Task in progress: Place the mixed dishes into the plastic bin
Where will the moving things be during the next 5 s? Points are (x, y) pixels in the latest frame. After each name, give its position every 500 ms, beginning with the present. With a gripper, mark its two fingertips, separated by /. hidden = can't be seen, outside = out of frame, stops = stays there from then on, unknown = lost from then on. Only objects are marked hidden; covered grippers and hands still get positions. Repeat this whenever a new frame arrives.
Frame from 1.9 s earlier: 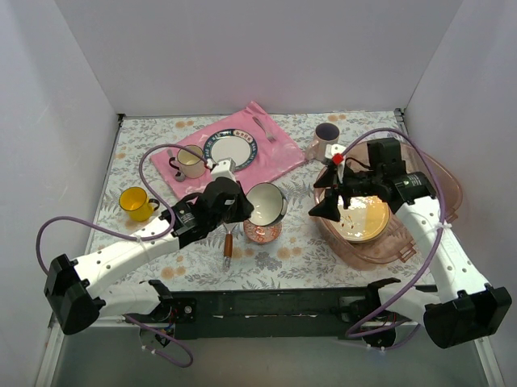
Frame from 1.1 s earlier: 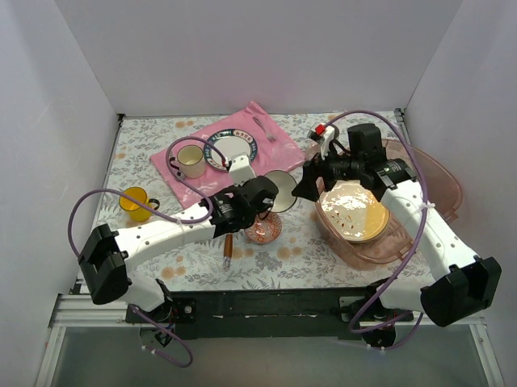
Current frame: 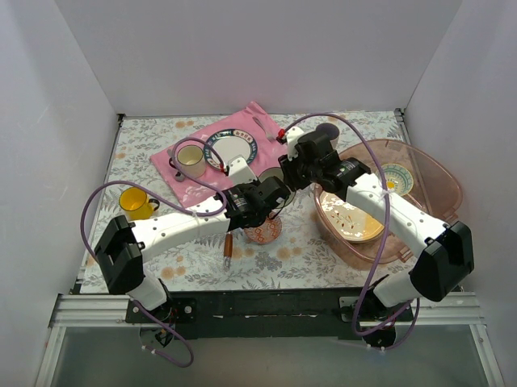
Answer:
dark bowl with white interior: (276, 189) (280, 189) (310, 172) (348, 170) (376, 171) (395, 175) stops
robot's left gripper: (259, 196)/(260, 195) (244, 199)/(270, 185) (243, 197)/(268, 194) (234, 216)/(259, 213) (229, 221)/(253, 217) (227, 223)/(250, 219) (225, 224)/(248, 219) (225, 224)/(248, 219) (225, 224)/(248, 219) (225, 224)/(248, 220) (229, 227)/(252, 222)
robot's right gripper: (285, 181)/(293, 176) (289, 179)/(290, 179) (311, 164)/(312, 163) (358, 166)/(360, 165) (395, 167)/(397, 167) (410, 179)/(412, 179) (408, 179)/(410, 180) (408, 178)/(410, 178) (407, 180)/(411, 181) (399, 175)/(418, 179) (395, 160)/(420, 160)

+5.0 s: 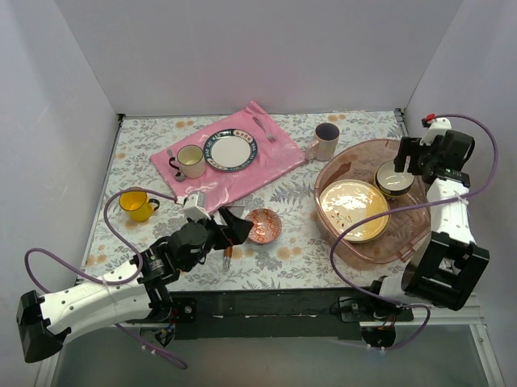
red patterned bowl: (263, 226) (263, 226) (263, 226) (263, 226) (265, 229) (266, 221) (273, 206) (284, 198) (288, 198) (291, 197) (298, 196)
robot's left gripper: (229, 227)/(252, 222) (235, 232)/(258, 227) (237, 230)/(259, 222) (242, 231)/(256, 228) (248, 230)/(250, 230) (249, 221)/(251, 220) (255, 210)/(256, 210) (265, 204)/(266, 203) (269, 203)/(270, 203) (272, 204)/(273, 203) (272, 206)/(282, 202)
robot's right gripper: (395, 160)/(420, 160) (369, 161)/(389, 152) (355, 174)/(371, 161) (352, 176)/(368, 163) (348, 180)/(363, 166) (333, 188)/(345, 170) (300, 204)/(307, 182) (297, 201)/(309, 184) (298, 195)/(307, 186) (299, 194)/(303, 189) (304, 189)/(304, 189)

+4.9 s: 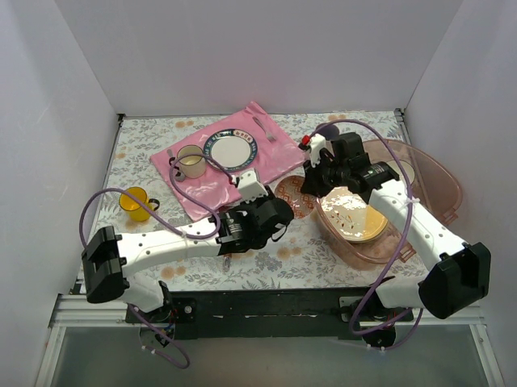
red patterned bowl: (296, 197) (314, 192) (331, 185) (349, 178) (364, 172) (377, 168) (391, 165) (398, 164) (396, 166) (394, 168) (393, 170)
robot's left gripper: (273, 205)/(280, 203) (264, 204)/(291, 201) (241, 204)/(266, 203) (229, 215)/(255, 213) (225, 221)/(251, 218) (225, 224)/(250, 221) (225, 224)/(250, 221) (224, 224)/(249, 220) stops
robot's right gripper: (303, 189)/(303, 188) (318, 182)/(318, 182) (341, 171)/(342, 171) (362, 166)/(362, 166) (373, 165)/(374, 165) (389, 164)/(390, 164) (404, 165)/(405, 165) (415, 165)/(416, 165) (408, 171)/(409, 171) (407, 173)/(408, 173) (407, 175)/(409, 176)

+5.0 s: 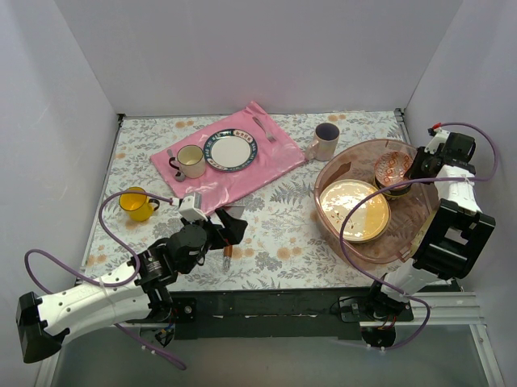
robot's right gripper: (407, 175)/(409, 176) (404, 172)/(413, 174) (402, 161)/(423, 163) (381, 152)/(404, 147) (342, 146)/(362, 133) (311, 155)/(327, 140) (303, 154)/(318, 140) (300, 149)/(317, 136) (300, 143)/(316, 130) (299, 139)/(315, 124) (299, 137)/(315, 122)

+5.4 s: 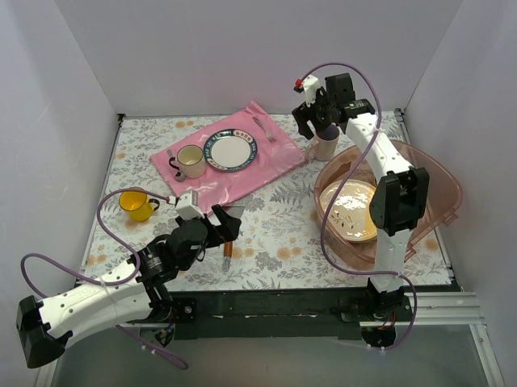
pale pink mug with dark interior: (324, 142) (324, 142) (323, 140) (324, 139) (322, 126) (314, 132) (329, 144) (356, 151) (377, 161) (390, 172) (400, 187)
robot's right gripper: (300, 133)/(316, 118) (310, 140)/(320, 132) (313, 139)/(319, 136) (315, 138)/(315, 138) (318, 122)/(319, 122) (312, 128)/(312, 128) (323, 146)/(323, 145) (357, 148)/(358, 148) (376, 157)/(377, 156) (386, 164)/(387, 164) (394, 179)/(395, 178)

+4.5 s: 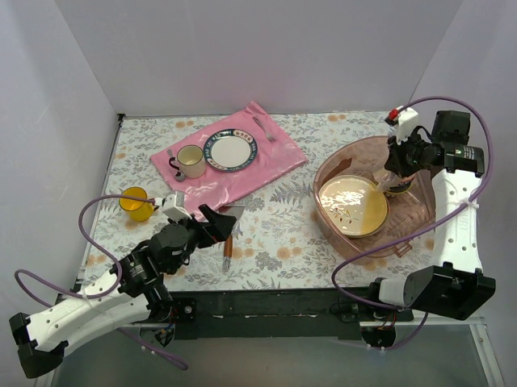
pale pink mug with dark interior: (391, 173) (401, 189) (407, 204) (408, 211) stops
robot's right gripper: (387, 165)/(387, 165) (396, 180)/(396, 180) (404, 198)/(405, 197) (400, 207)/(401, 207) (398, 209)/(399, 209) (398, 209)/(400, 208) (395, 215)/(402, 212) (396, 206)/(410, 200) (391, 201)/(411, 192) (371, 193)/(387, 181) (335, 189)/(346, 173)

